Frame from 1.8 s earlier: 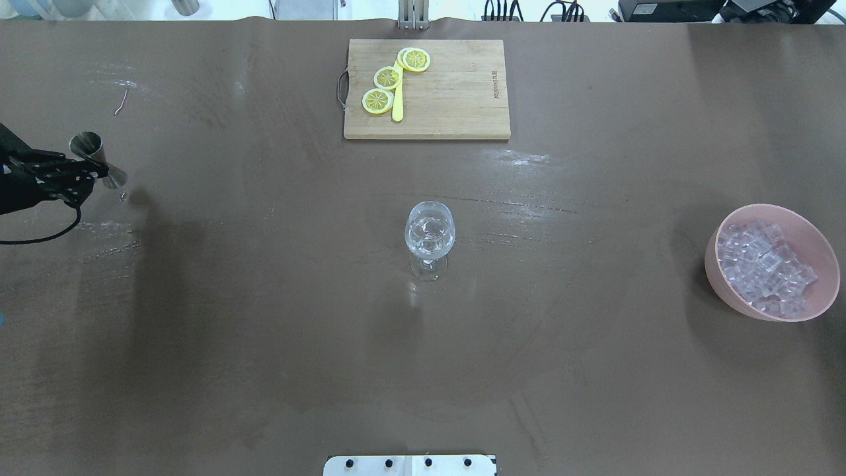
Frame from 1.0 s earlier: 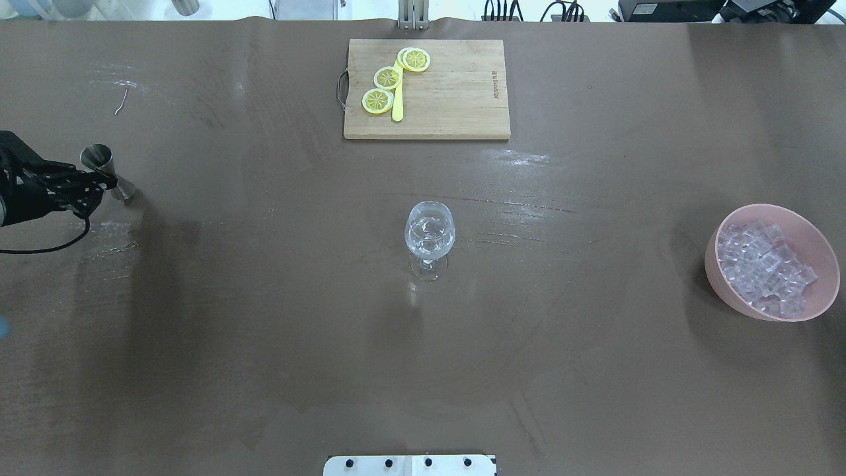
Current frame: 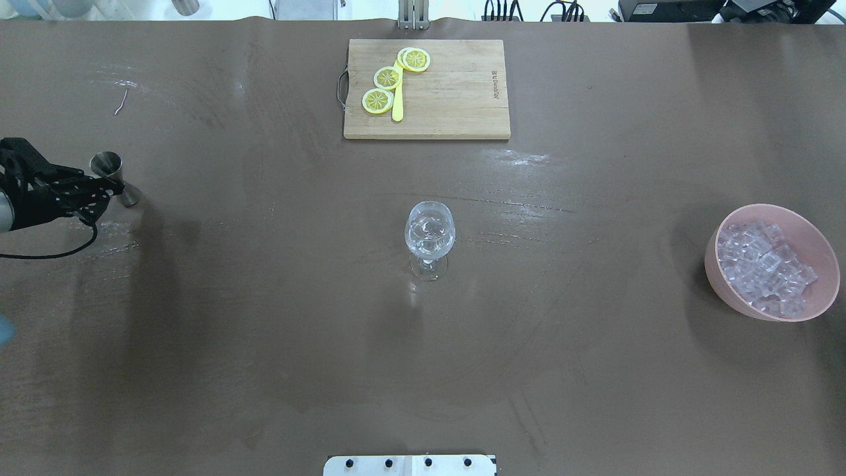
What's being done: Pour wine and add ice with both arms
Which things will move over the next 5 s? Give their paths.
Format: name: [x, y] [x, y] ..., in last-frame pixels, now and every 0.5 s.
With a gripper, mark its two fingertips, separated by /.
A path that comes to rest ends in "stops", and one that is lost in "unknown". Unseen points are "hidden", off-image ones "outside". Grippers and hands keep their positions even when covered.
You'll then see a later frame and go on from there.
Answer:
robot's left gripper: [117, 182]/[123, 187] [117, 182]/[123, 188] [115, 180]/[126, 191] [113, 179]/[127, 193] [104, 178]/[130, 204] [90, 188]/[118, 219] [40, 193]/[66, 224] outside outside outside outside

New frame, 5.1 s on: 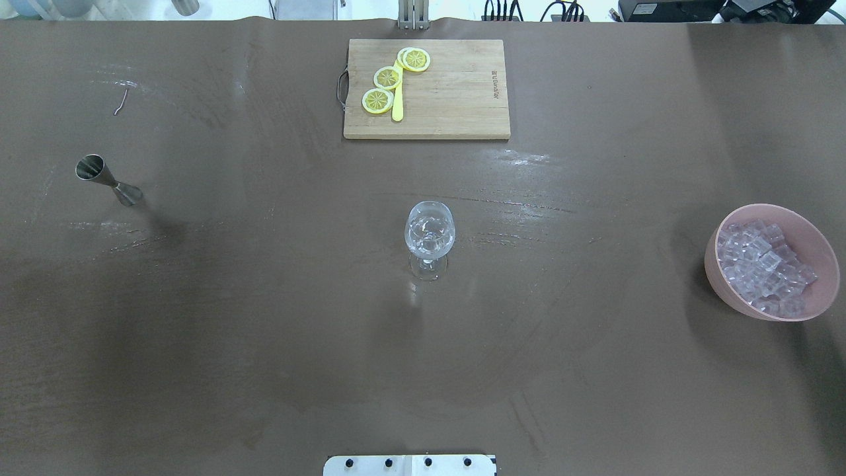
robot's right gripper: outside [797, 228]/outside [750, 233]/[803, 239] [751, 237]/[795, 242] [757, 248]/[789, 251] [752, 257]/[783, 259] [765, 260]/[775, 261] [768, 260]/[771, 260] [755, 259]/[788, 261] stops

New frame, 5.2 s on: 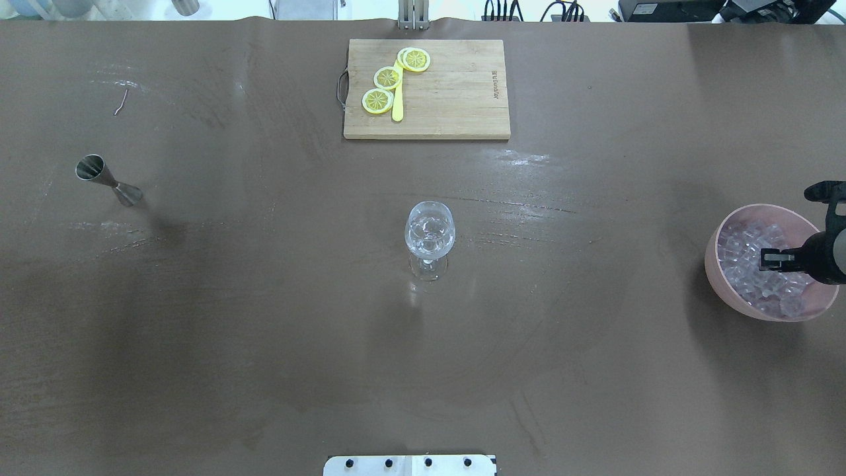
clear ice cube: hidden hidden hidden hidden [548, 180] [500, 187] [462, 202] [448, 210] hidden hidden hidden
robot's right gripper: [761, 264]/[779, 265] [755, 259]/[770, 260] [711, 227]/[724, 227] [612, 177]/[627, 176] [527, 174]/[543, 175] [479, 186]/[495, 187] [453, 200]/[471, 200] [441, 215]/[459, 215] [429, 227]/[446, 227] [423, 230]/[441, 229] [415, 228]/[444, 227]

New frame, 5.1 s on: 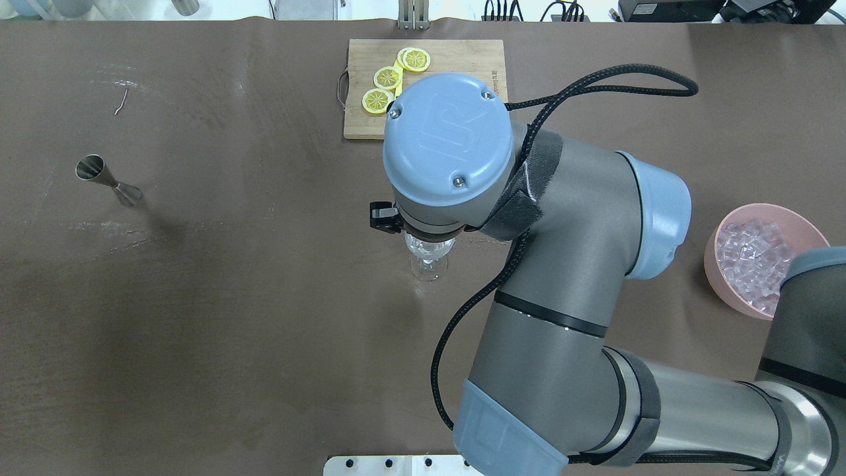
robot's right gripper: [416, 228]/[444, 227] [415, 228]/[446, 226] [434, 201]/[500, 200] [562, 148]/[629, 144] [731, 131]/[797, 119] outside outside outside outside outside outside

